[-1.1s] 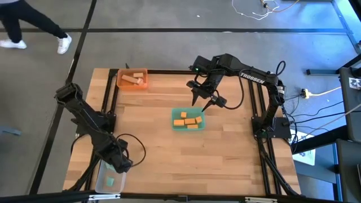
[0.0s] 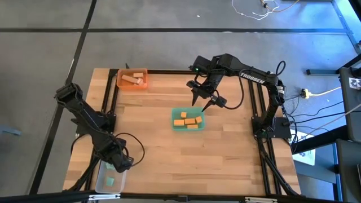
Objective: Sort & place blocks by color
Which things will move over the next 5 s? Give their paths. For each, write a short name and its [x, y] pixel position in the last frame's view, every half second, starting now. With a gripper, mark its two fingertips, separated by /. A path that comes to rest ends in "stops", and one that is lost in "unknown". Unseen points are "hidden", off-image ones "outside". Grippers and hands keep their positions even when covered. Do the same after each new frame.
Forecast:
green rectangular block: [115, 167] [116, 178] stops
robot's left gripper: [113, 163]/[118, 164] [114, 162]/[120, 164] [136, 137]/[140, 141] [130, 110]/[131, 112] [121, 95]/[121, 95] [119, 90]/[119, 90] [117, 85]/[117, 85] [111, 87]/[111, 87] [109, 97]/[109, 97] [108, 99]/[108, 99] [116, 104]/[116, 104]
robot's right gripper: [202, 112]/[193, 106] [202, 112]/[193, 106] [209, 99]/[202, 92] [210, 90]/[204, 82] [208, 94]/[202, 86] [204, 96]/[200, 90] [207, 89]/[207, 89] [226, 87]/[226, 87] [237, 89]/[237, 89] [242, 97]/[242, 97] [246, 99]/[246, 99]

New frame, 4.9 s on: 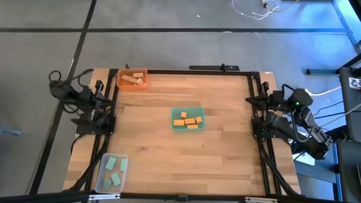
robot's left gripper: [116, 104]/[116, 104] [121, 109]/[121, 109] [130, 117]/[130, 117] [136, 124]/[136, 124] [138, 129]/[138, 129] [139, 125]/[139, 125] stops
robot's right gripper: [245, 100]/[245, 100] [242, 97]/[242, 97] [232, 101]/[232, 101] [231, 105]/[231, 105] [229, 107]/[229, 107] stops

